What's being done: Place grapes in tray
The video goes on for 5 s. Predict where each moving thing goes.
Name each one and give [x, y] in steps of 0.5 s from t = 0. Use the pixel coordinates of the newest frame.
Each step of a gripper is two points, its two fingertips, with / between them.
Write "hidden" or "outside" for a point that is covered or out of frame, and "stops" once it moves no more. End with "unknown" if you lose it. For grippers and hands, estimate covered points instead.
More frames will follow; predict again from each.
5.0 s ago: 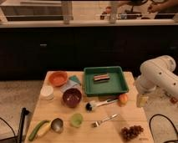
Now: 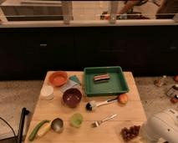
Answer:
bunch of purple grapes: [132, 133] [132, 133] [132, 133] [132, 133] [133, 134] [134, 135] [135, 135] [136, 136] [136, 137] [137, 138] [138, 138]
robot's right gripper: [143, 141]/[140, 131] outside/[141, 124] outside/[138, 120] [142, 141]/[134, 119] [138, 138]/[132, 123] [137, 133]/[136, 130] [137, 132]/[136, 131] [137, 133]/[137, 131] [141, 134]/[140, 132] [145, 141]/[140, 129] [145, 138]/[142, 132]

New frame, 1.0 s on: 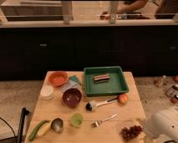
bunch of purple grapes: [132, 133] [132, 133] [133, 134] [134, 135] [135, 135] [136, 136] [136, 137] [137, 138] [138, 138] [139, 138] [140, 138]
robot's right gripper: outside/[138, 120] [142, 141]/[134, 119] [138, 138]/[132, 123] [137, 133]/[136, 130] [137, 132]/[136, 131] [137, 133]/[137, 131] [141, 134]/[140, 132] [145, 141]/[140, 129] [145, 138]/[142, 132] [146, 139]/[142, 129] [147, 140]/[141, 127]

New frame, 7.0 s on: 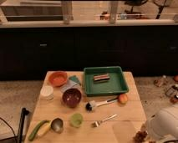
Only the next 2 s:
bunch of purple grapes: [143, 139] [145, 139] [145, 135] [145, 129] [145, 122]
robot's right gripper: [147, 138]/[143, 129] [147, 133]/[146, 131] [147, 130]/[146, 128] [147, 124]/[146, 122] [146, 116]/[145, 114]

